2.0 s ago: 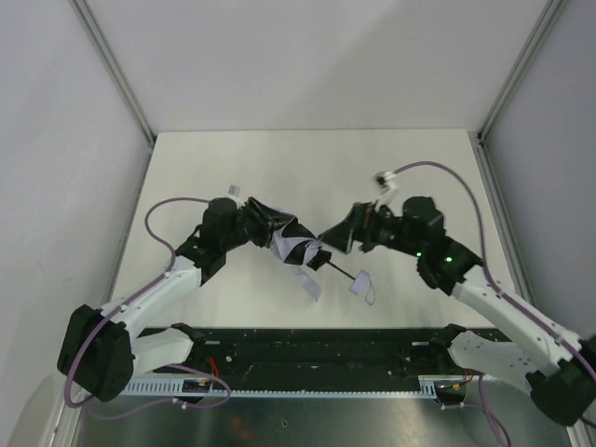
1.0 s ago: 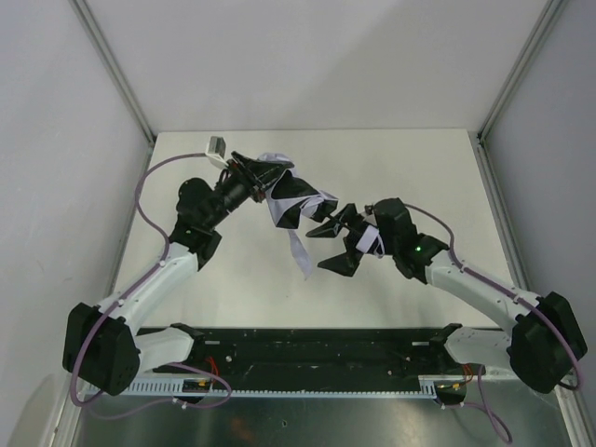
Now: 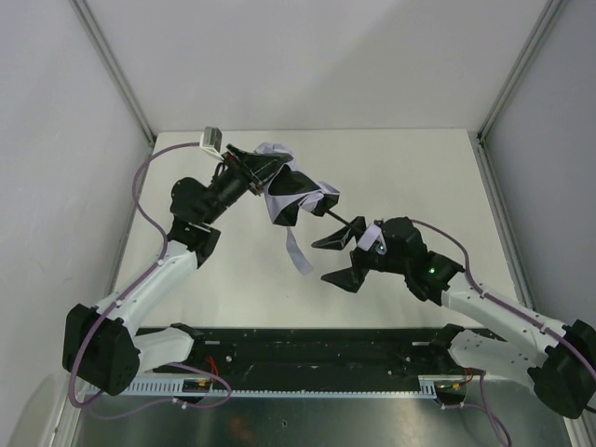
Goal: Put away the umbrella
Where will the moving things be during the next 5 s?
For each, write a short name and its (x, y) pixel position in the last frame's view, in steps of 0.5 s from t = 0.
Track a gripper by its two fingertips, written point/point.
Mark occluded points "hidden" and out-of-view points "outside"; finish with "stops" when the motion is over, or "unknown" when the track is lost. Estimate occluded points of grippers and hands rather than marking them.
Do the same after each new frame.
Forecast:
lavender and black folding umbrella: (305, 197) (305, 197) (314, 231) (315, 262) (312, 278) (311, 290) (313, 288) (315, 283) (315, 284) (313, 286) (310, 292)
robot's left gripper: (292, 159)/(291, 155) (298, 162)/(296, 158) (313, 194)/(310, 186) (310, 243)/(314, 234) (302, 262)/(308, 253) (296, 284)/(303, 275) (299, 280)/(306, 271) (298, 272)/(305, 263) (297, 271)/(304, 262) (296, 272)/(303, 263) (293, 277)/(300, 268)
robot's right gripper: (313, 246)/(322, 276) (292, 255)/(296, 272) (310, 230)/(310, 230) (318, 217)/(318, 217) (304, 237)/(304, 237) (298, 260)/(298, 260) (314, 246)/(314, 246) (321, 254)/(334, 254) (310, 268)/(332, 250) (300, 287)/(315, 267) (290, 290)/(305, 269)

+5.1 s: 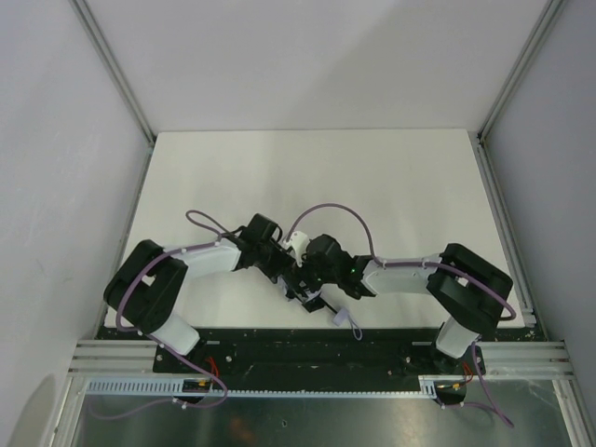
lavender and black folding umbrella: (309, 292) (310, 288) (310, 283) (306, 278) (306, 276) (299, 289) (297, 283) (300, 270) (302, 259) (297, 216) (276, 166)
robot's left gripper: (292, 277)/(300, 268) (289, 277)/(297, 268) (290, 273)/(299, 261) (292, 258)/(301, 246) (294, 253)/(302, 242) (290, 264)/(298, 253) (284, 261)/(292, 250) (292, 252)/(307, 231) (301, 234)/(308, 225) (280, 189)/(285, 180) (253, 130)/(254, 124)
robot's right gripper: (289, 290)/(304, 269) (287, 286)/(292, 279) (287, 280)/(293, 274) (283, 267)/(286, 266) (283, 266)/(289, 263) (278, 281)/(293, 267) (272, 278)/(276, 276) (281, 257)/(283, 258) (286, 248)/(285, 251) (306, 209)/(318, 211) (365, 184)/(381, 205)

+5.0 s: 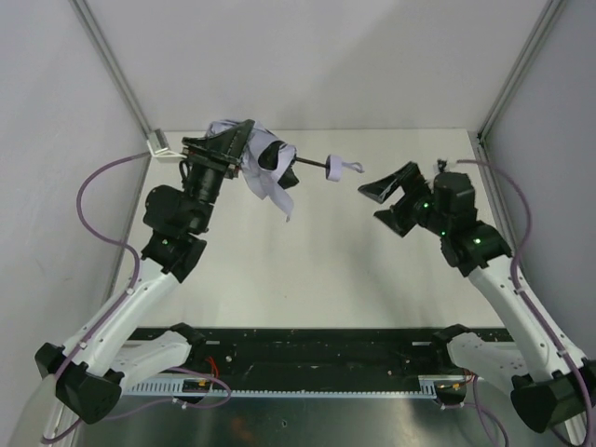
lavender and black folding umbrella: (274, 162) (278, 162) (281, 163) (284, 164) (289, 169) (301, 196) (313, 249) (305, 269) (295, 301) (287, 309) (285, 307)
robot's left gripper: (249, 126)/(250, 119) (255, 121)/(252, 118) (263, 125)/(260, 124) (265, 126)/(263, 125) (270, 127)/(266, 126) (301, 165)/(295, 159) (304, 230)/(308, 219) (294, 247)/(301, 236) (283, 280)/(294, 272) (276, 287)/(287, 279) (273, 285)/(285, 278)
robot's right gripper: (361, 189)/(375, 212) (305, 209)/(306, 241) (288, 225)/(288, 250) (296, 229)/(296, 240) (286, 229)/(286, 236) (291, 197)/(291, 197) (317, 197)/(317, 197) (295, 238)/(295, 238) (283, 281)/(283, 281) (273, 287)/(273, 287) (271, 289)/(271, 289)

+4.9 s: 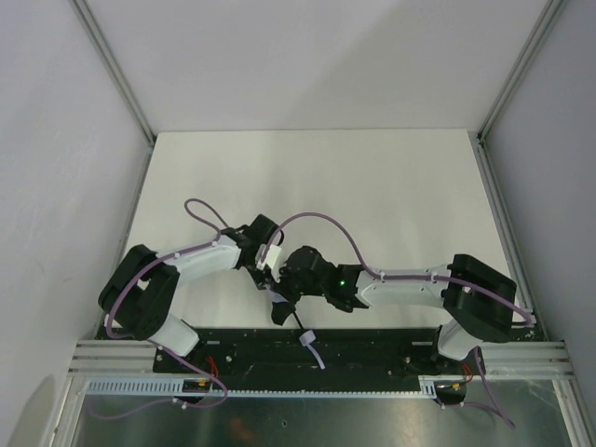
lavender and black folding umbrella: (285, 307) (282, 305) (281, 300) (280, 298) (280, 293) (286, 273) (292, 252) (293, 260) (302, 265) (304, 262) (301, 260)
robot's left gripper: (274, 285)/(285, 278) (272, 283)/(283, 276) (272, 277)/(283, 269) (273, 275)/(284, 268) (270, 262)/(281, 256) (261, 184)/(273, 181) (289, 197)/(301, 204) (297, 243)/(308, 250) (313, 247)/(319, 255) (313, 242)/(316, 246) (309, 238)/(312, 238)
robot's right gripper: (271, 289)/(271, 289) (268, 288)/(268, 288) (259, 289)/(260, 287) (259, 304)/(262, 298) (274, 300)/(280, 289) (310, 263)/(322, 251) (326, 259)/(339, 248) (340, 264)/(354, 254) (318, 290)/(332, 276) (291, 279)/(312, 261) (287, 262)/(299, 256)

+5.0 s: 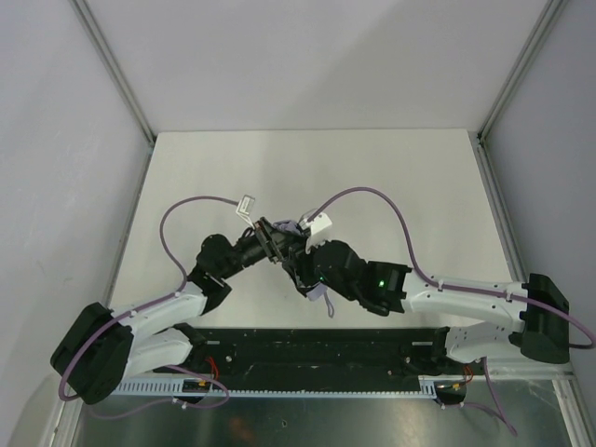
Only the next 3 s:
lavender and black folding umbrella: (301, 260) (334, 229) (469, 247) (473, 291) (470, 298) stops
robot's left gripper: (308, 238)/(311, 237) (270, 219)/(276, 213) (274, 229)/(281, 224) (289, 235)/(293, 234) (289, 235)/(293, 234) (291, 232)/(294, 232) (280, 211)/(279, 219)
robot's right gripper: (286, 262)/(299, 255) (322, 229)/(335, 227) (470, 232)/(477, 245) (482, 294)/(482, 308) (474, 276)/(478, 308) (455, 251)/(473, 283) (405, 214)/(439, 226)

